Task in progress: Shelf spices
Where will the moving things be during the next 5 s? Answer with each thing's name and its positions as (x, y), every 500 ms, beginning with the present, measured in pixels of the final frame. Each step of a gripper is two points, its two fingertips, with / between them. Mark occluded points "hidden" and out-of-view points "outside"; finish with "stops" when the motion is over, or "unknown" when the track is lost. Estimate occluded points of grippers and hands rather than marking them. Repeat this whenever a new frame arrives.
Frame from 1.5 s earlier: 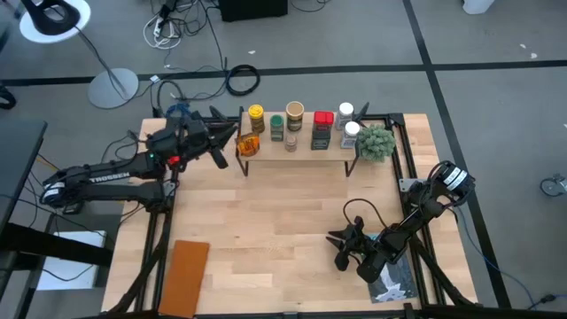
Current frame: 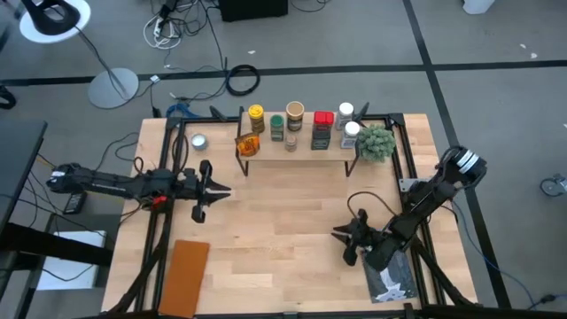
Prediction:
robot's right gripper: (331, 235)/(332, 230) (337, 228)/(338, 223) (337, 228)/(338, 223) (338, 232)/(338, 227) (338, 234)/(339, 228) (333, 221)/(332, 216) (338, 199)/(338, 194) (346, 195)/(345, 190) (350, 189)/(350, 184) (346, 193)/(346, 188) (345, 197)/(345, 192)

